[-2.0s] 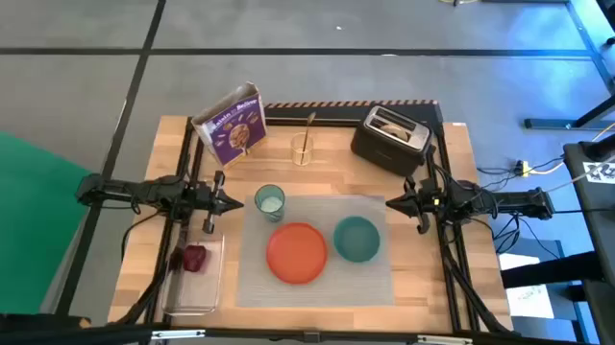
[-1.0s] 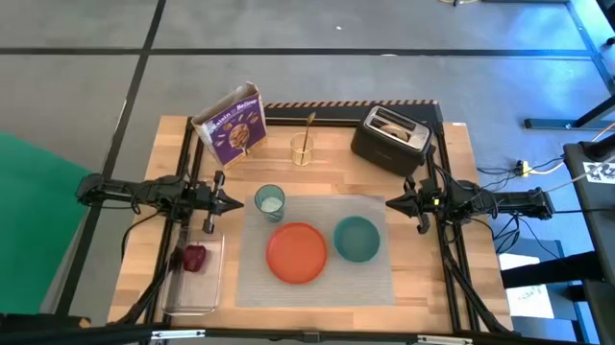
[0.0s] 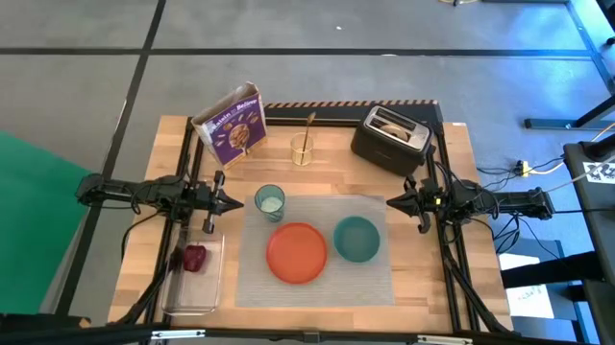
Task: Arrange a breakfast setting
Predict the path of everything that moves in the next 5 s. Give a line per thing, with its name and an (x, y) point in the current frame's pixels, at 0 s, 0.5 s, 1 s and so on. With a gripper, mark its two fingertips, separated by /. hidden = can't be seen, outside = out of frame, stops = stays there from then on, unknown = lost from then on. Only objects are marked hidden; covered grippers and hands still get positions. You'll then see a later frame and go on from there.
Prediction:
robot's left gripper: (244, 207)/(244, 207) (245, 199)/(245, 199) (245, 192)/(245, 192) (243, 185)/(243, 185) (231, 193)/(231, 193) (219, 175)/(219, 175) (228, 151)/(230, 160) (219, 143)/(225, 154) (193, 115)/(204, 126) (183, 121)/(202, 133) (194, 136)/(213, 145)
robot's right gripper: (388, 203)/(388, 203) (398, 177)/(398, 177) (399, 167)/(399, 167) (397, 166)/(397, 165) (402, 164)/(400, 163) (407, 160)/(405, 159) (413, 148)/(412, 145) (390, 156)/(394, 150) (391, 154)/(396, 148) (390, 147)/(395, 142) (388, 147)/(392, 142)

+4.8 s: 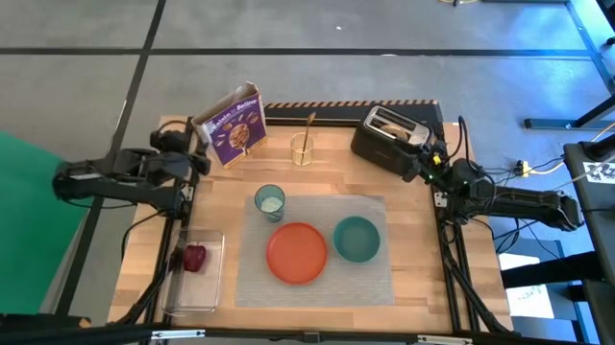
purple cereal box: (232, 127) (232, 127) (232, 126) (235, 121) (234, 109) (248, 113) (272, 129) (275, 130) (277, 122) (304, 140) (332, 158)
robot's left gripper: (191, 133)/(209, 144) (196, 136)/(214, 144) (202, 127)/(220, 136) (220, 130)/(226, 134) (220, 119)/(220, 119) (221, 117)/(221, 117) (248, 133)/(248, 134) (250, 130)/(250, 131) (250, 127)/(250, 128) (264, 123)/(264, 128) (267, 110)/(272, 129)
robot's right gripper: (390, 145)/(393, 140) (388, 149)/(391, 143) (386, 151)/(389, 145) (386, 154)/(388, 147) (384, 150)/(388, 140) (357, 132)/(364, 117) (320, 125)/(325, 106) (317, 142)/(318, 122) (313, 143)/(316, 124) (319, 138)/(320, 137) (379, 141)/(379, 141)

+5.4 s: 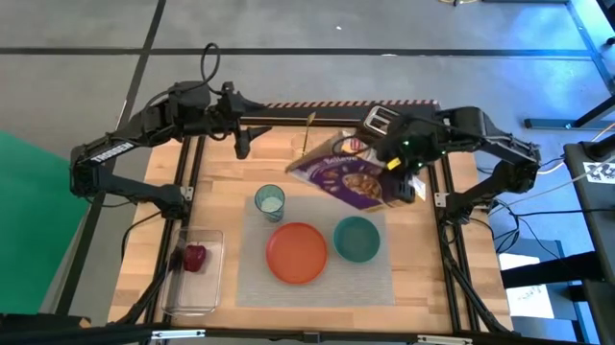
purple cereal box: (354, 172) (359, 176) (365, 180) (364, 145) (381, 178) (398, 194) (404, 181) (413, 146) (408, 152) (404, 161) (406, 154)
robot's left gripper: (266, 108)/(272, 128) (267, 107)/(273, 124) (269, 112)/(275, 130) (266, 106)/(274, 124) (277, 98)/(285, 115) (302, 108)/(309, 125) (300, 100)/(309, 117) (320, 122)/(324, 140) (343, 142)/(341, 163) (345, 159)/(339, 187) (341, 148)/(339, 182)
robot's right gripper: (380, 177)/(380, 177) (383, 185)/(383, 185) (387, 183)/(387, 183) (393, 160)/(393, 160) (403, 199)/(403, 199) (422, 210)/(422, 210) (421, 199)/(421, 199) (429, 164)/(429, 164) (419, 167)/(419, 167) (407, 172)/(407, 172) (395, 180)/(395, 180)

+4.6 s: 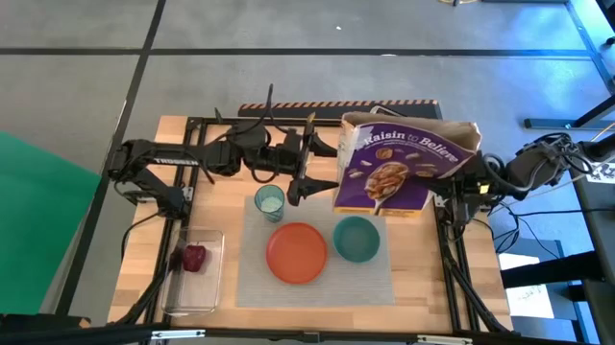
purple cereal box: (404, 163) (406, 151) (408, 140) (402, 151) (398, 156) (384, 160) (352, 164) (335, 175) (334, 188) (328, 192) (323, 197)
robot's left gripper: (344, 159)/(339, 188) (341, 145)/(341, 178) (351, 147)/(352, 178) (354, 150)/(353, 176) (353, 163)/(351, 176) (342, 162)/(341, 173) (308, 154)/(307, 163) (307, 160)/(305, 168) (301, 170)/(298, 177) (301, 174)/(298, 179) (298, 179)/(294, 183)
robot's right gripper: (407, 173)/(407, 173) (398, 178)/(398, 178) (418, 160)/(418, 160) (411, 173)/(411, 173) (411, 174)/(411, 171) (419, 174)/(417, 160) (471, 145)/(464, 130) (467, 137)/(462, 123) (451, 145)/(447, 130) (442, 141)/(440, 128) (440, 133)/(439, 122)

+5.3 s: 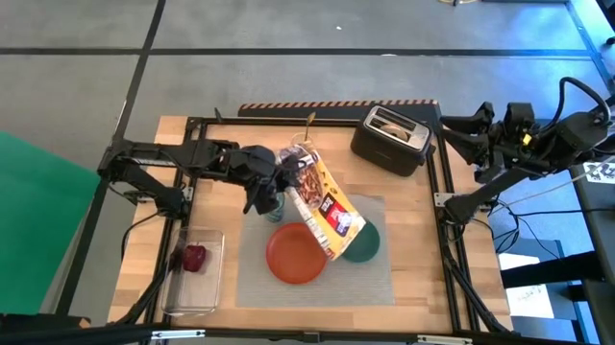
purple cereal box: (320, 199) (324, 210) (329, 205) (332, 202) (335, 200) (338, 199) (340, 199) (342, 199) (343, 199) (344, 198) (346, 195)
robot's left gripper: (300, 186)/(295, 188) (306, 192)/(301, 193) (312, 183)/(307, 183) (320, 180)/(315, 179) (326, 178)/(321, 178) (329, 171)/(325, 171) (332, 178)/(329, 177) (333, 185)/(330, 183) (335, 181)/(331, 180) stops
robot's right gripper: (440, 131)/(439, 120) (440, 129)/(440, 119) (439, 131)/(438, 121) (436, 134)/(436, 123) (435, 136)/(435, 125) (434, 139)/(434, 127) (434, 141)/(433, 129) stops

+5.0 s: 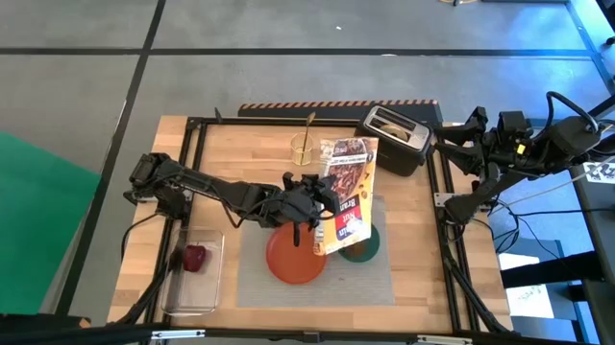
robot's left gripper: (335, 176)/(332, 175) (333, 172)/(330, 171) (334, 176)/(330, 174) (334, 177)/(331, 175) (334, 175)/(331, 174) (334, 178)/(331, 177) (333, 175)/(330, 174) (330, 171)/(326, 170) (329, 173)/(326, 173) (322, 165)/(319, 166) (314, 164)/(311, 166)

